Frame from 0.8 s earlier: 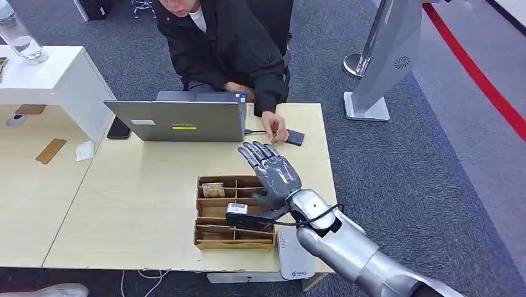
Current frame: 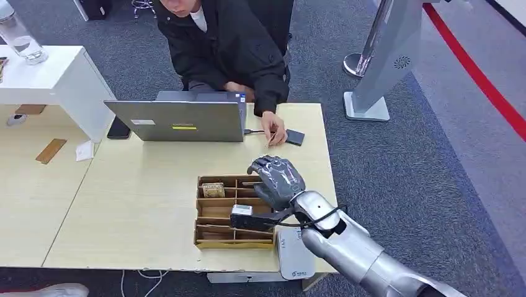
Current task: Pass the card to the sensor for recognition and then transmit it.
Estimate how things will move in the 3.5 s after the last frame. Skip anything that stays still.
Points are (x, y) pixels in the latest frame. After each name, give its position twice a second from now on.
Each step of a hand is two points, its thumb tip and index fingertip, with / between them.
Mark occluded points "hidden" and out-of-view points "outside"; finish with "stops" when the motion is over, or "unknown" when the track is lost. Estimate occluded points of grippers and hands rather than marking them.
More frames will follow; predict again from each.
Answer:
small tan printed card: (256, 184) (256, 182) (252, 172) (255, 155) (249, 140) (239, 135) (233, 119) (209, 68)
grey robot hand: (255, 188)/(248, 171) (256, 185)/(252, 176) (252, 178)/(250, 170) (257, 167)/(256, 159) (252, 152)/(251, 144) (244, 148)/(241, 130) (233, 159)/(232, 107) (220, 170)/(238, 107)
human hand on the right: (269, 138)/(270, 144) (269, 137)/(270, 143) (268, 136)/(270, 142) (275, 129)/(270, 138) (272, 111)/(278, 127) (254, 114)/(262, 124) (247, 113)/(256, 117) (217, 65)/(212, 82)

